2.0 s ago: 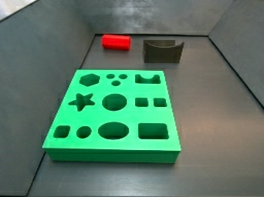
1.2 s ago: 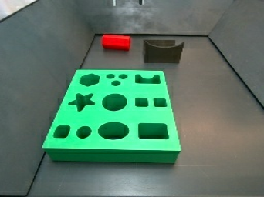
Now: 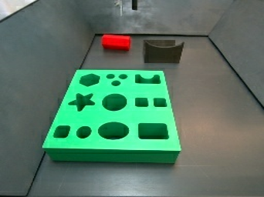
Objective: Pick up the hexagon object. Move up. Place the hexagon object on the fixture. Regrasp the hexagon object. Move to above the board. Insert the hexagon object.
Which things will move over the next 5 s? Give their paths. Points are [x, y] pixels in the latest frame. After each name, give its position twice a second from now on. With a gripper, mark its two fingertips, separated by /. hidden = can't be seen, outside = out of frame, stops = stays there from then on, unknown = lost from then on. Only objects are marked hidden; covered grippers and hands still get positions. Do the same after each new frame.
red hexagonal prism: [116, 42] [116, 42] [116, 42] [116, 42] [116, 42] [116, 42] [116, 42] [117, 42] [117, 42] [117, 39] [117, 30]
gripper: [135, 11]/[122, 16] [134, 14]/[121, 19] [133, 20]/[121, 25] [132, 20]/[120, 25] [130, 27]/[118, 33] [126, 33]/[114, 39] [125, 42]/[114, 49] [122, 46]/[117, 49] [122, 46]/[116, 49] [122, 44]/[117, 47] [122, 33]/[116, 36]

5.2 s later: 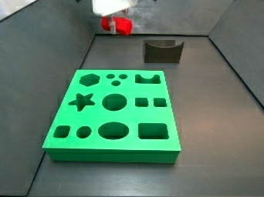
red hexagonal prism: [117, 25] [116, 7] [117, 0] [129, 10] [145, 18] [157, 17] [168, 1] [166, 2] [165, 12] [164, 32] [164, 41]
gripper: [122, 30]/[116, 32] [121, 13]/[115, 16] [122, 1]/[115, 2] [136, 18]/[126, 19] [150, 26]/[138, 27] [164, 23]/[152, 23] [175, 7]/[162, 7] [175, 5]/[162, 6] [173, 18]/[161, 19] [171, 41]/[160, 41] [177, 48]/[153, 47]

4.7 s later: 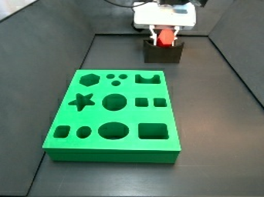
gripper: [170, 47]/[159, 47] [179, 43]/[154, 42] [183, 24]/[157, 23] [189, 6]/[159, 4] [189, 2]/outside [188, 2]/outside [186, 0]/outside outside outside outside [176, 19]/[150, 18]

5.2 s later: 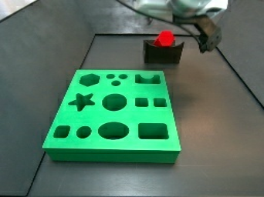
red hexagonal prism: [163, 42] [163, 42] [163, 42] [163, 35] [161, 16] [158, 3] hidden hidden hidden hidden hidden
gripper: [175, 25]/[150, 24] [174, 39]/[150, 39] [174, 44]/[150, 44] [167, 38]/[156, 38] [166, 18]/[155, 19] outside outside outside outside outside outside

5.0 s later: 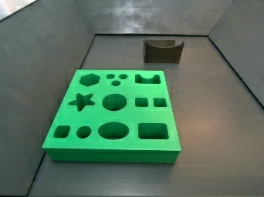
red hexagonal prism: hidden hidden hidden [135, 8] [130, 16] [120, 28] [109, 38] [101, 46] [93, 53] [87, 58] [83, 59]
gripper: outside outside outside outside [141, 6]/[121, 2] [128, 28]/[111, 25] [118, 37]/[102, 34] [109, 45]/[94, 42] [101, 53]/[87, 50] [95, 56]/[81, 53] [89, 58]/[75, 54]

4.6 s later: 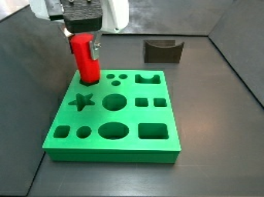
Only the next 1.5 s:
red hexagonal prism: [85, 58] [82, 59] [81, 60] [79, 65]
gripper: [93, 57]/[80, 54] [89, 58]/[75, 54] [88, 59]/[74, 56] [86, 64]/[73, 60]

